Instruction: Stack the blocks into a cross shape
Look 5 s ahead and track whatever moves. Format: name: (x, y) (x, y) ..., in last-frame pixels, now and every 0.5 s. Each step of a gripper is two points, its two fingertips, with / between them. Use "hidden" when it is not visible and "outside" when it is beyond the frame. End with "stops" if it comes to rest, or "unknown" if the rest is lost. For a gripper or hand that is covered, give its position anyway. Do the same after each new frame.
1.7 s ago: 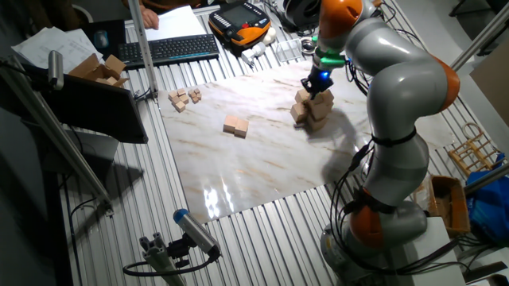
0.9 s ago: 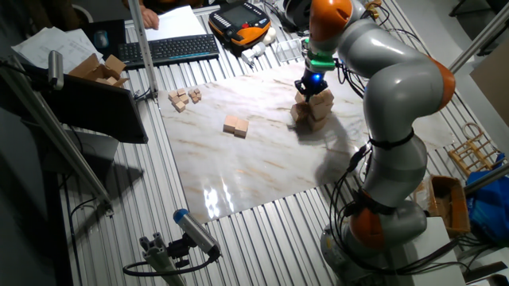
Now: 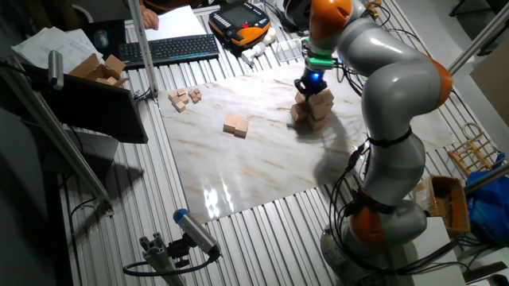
gripper: (305, 101)/(305, 101) (290, 96)/(290, 96) (279, 105)/(279, 105) (267, 111)/(267, 111) (257, 112)/(260, 115) (252, 111)/(260, 119) (250, 110)/(259, 121) stops

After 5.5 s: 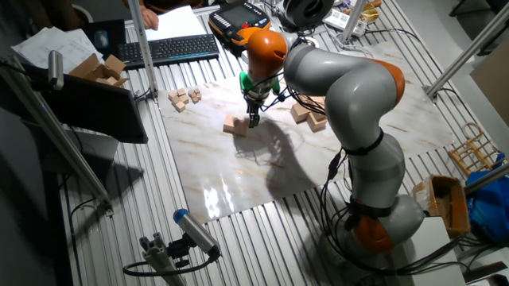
wooden cube block: (242, 128) (242, 128) (242, 128) (242, 128) (243, 127) (245, 124) (252, 117) (258, 113) (266, 109) (274, 108) (283, 106)
gripper: (249, 113)/(251, 126) (245, 116)/(246, 129) (243, 118)/(243, 131) (243, 119)/(243, 132) (242, 120)/(244, 131) (244, 119)/(247, 128) (251, 110)/(256, 119) (255, 108)/(262, 117) (262, 105)/(270, 113) (271, 103)/(278, 111) (280, 102)/(287, 110)

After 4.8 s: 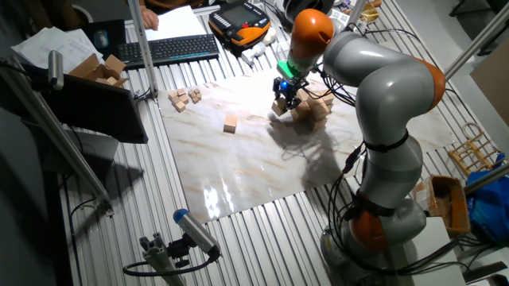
wooden cube block: (279, 107) (279, 106) (276, 106) (278, 106) (284, 102) (295, 98) (301, 99) (303, 101) stops
gripper: (276, 102)/(283, 110) (276, 101)/(283, 109) (273, 101)/(280, 110) (274, 101)/(280, 110) (283, 98)/(289, 107) (294, 93)/(299, 102) (300, 95)/(305, 103) (301, 97)/(306, 106) stops

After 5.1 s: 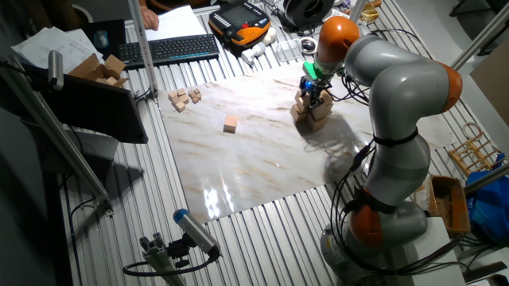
gripper: (301, 100)/(306, 108) (301, 100)/(306, 108) (301, 99)/(306, 108) (301, 98)/(307, 109) (298, 95)/(305, 108) (288, 88)/(298, 104) (276, 91)/(287, 106) (273, 96)/(281, 105) (276, 99)/(279, 102) stops

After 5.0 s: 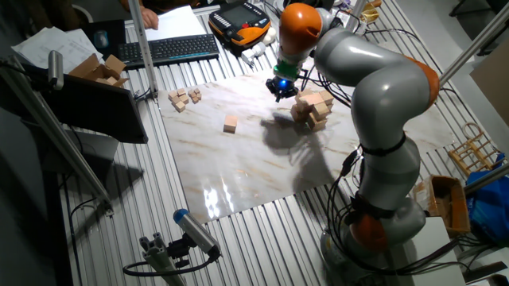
gripper: (277, 101)/(277, 101) (270, 98)/(270, 98) (255, 108)/(262, 108) (245, 111)/(250, 111) (247, 112)/(247, 112) (237, 116)/(242, 116) (226, 116)/(239, 118) (221, 115)/(237, 120) (221, 117)/(237, 122) stops

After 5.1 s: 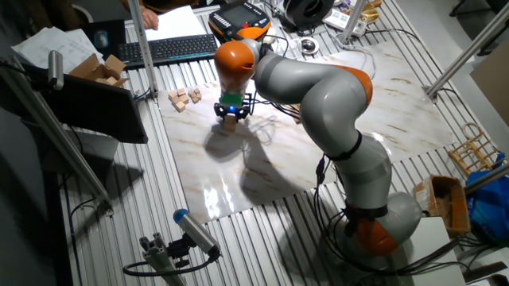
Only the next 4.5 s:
wooden cube block: (230, 123) (232, 119) (243, 111) (256, 102) (260, 98) (262, 96) (264, 94) (272, 89) (285, 85) (295, 82)
gripper: (225, 119)/(237, 121) (227, 116)/(239, 116) (238, 102)/(249, 101) (251, 99)/(262, 97) (255, 97)/(266, 96) (254, 97)/(265, 97) (256, 96)/(266, 95) (268, 86)/(278, 84) (280, 84)/(289, 80) (290, 81)/(300, 78)

